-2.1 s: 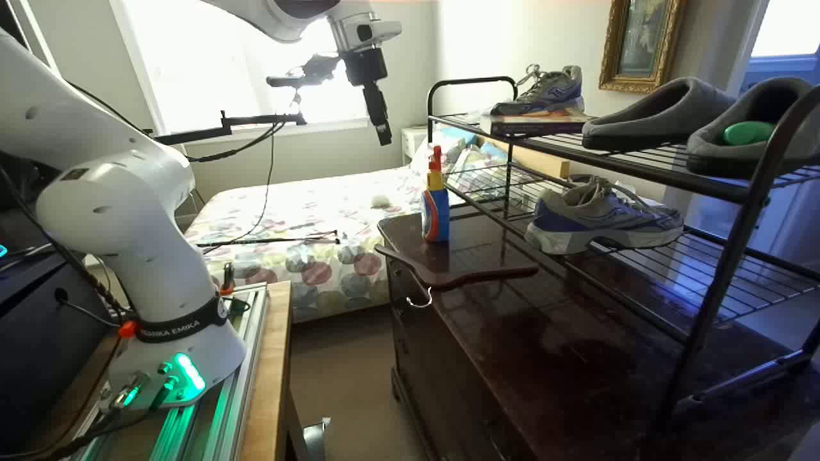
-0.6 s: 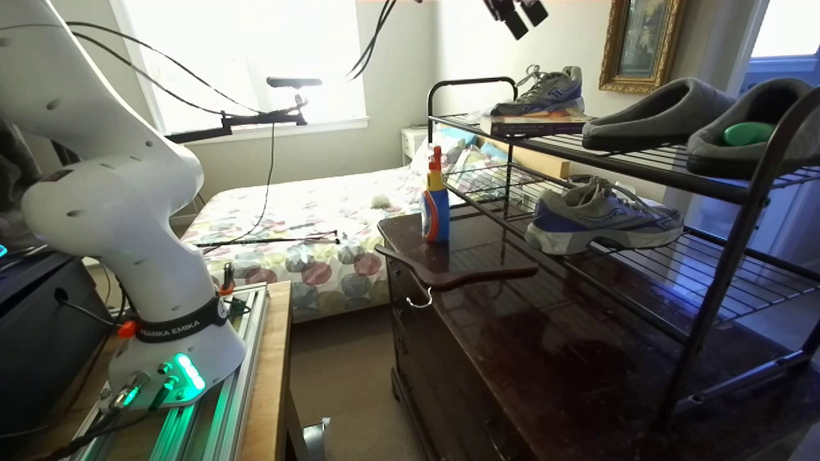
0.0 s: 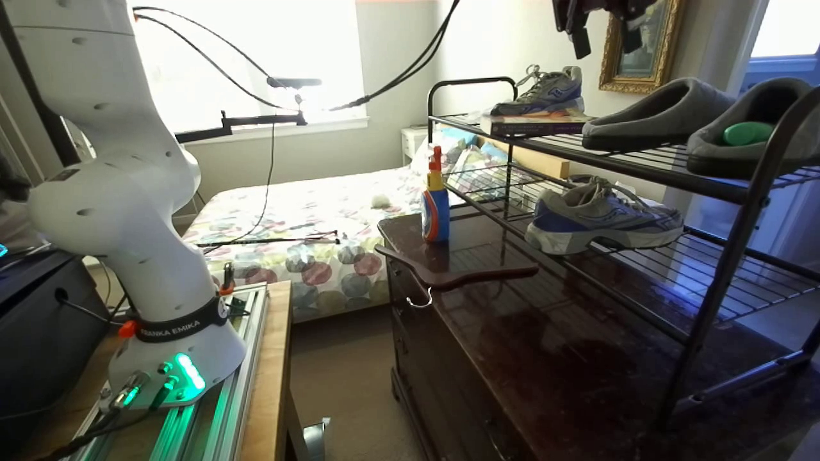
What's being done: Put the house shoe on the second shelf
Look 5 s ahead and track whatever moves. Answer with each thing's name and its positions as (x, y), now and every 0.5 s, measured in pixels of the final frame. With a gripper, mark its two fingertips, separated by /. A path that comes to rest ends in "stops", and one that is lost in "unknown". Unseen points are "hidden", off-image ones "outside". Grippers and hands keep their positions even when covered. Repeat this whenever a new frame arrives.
gray house slipper: (661, 118) (661, 118) (661, 118) (662, 118) (664, 118) (666, 117) (669, 116) (670, 110) (643, 91) (554, 58) (445, 68)
gripper: (635, 50)/(589, 57) (677, 71)/(624, 71) (696, 97)/(643, 91) (718, 103)/(664, 96) (731, 108)/(675, 100) (719, 112)/(666, 103) (723, 112)/(688, 104) (725, 110)/(717, 108) (661, 83)/(659, 83) (567, 45)/(566, 45) (449, 58)/(449, 58)

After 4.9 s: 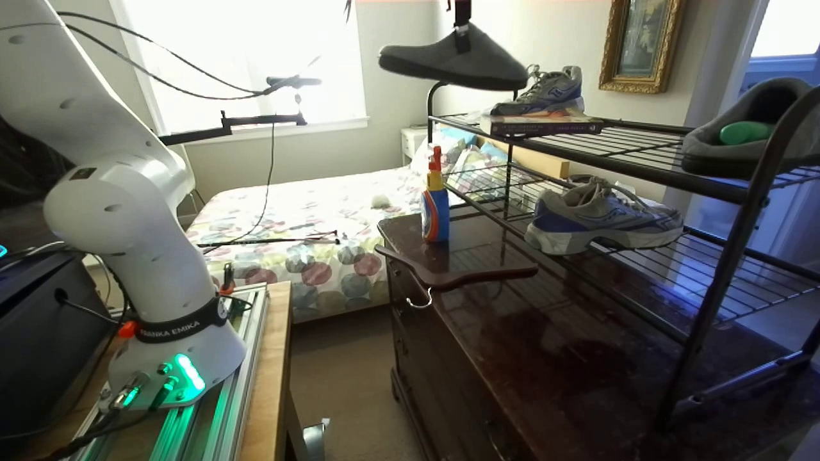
gray house slipper: (457, 61) (365, 111) (406, 124) (435, 160) (462, 181) (491, 177) (496, 181) (499, 182) (506, 187) (511, 188) (513, 189)
gripper: (466, 53)/(466, 53) (364, 103)/(365, 103) (412, 120)/(411, 119) (442, 156)/(441, 155) (467, 177)/(466, 176) (497, 172)/(496, 171) (502, 176)/(501, 175) (506, 176)/(505, 176) (511, 187)/(510, 186) (518, 186)/(517, 185) (518, 187)/(517, 186)

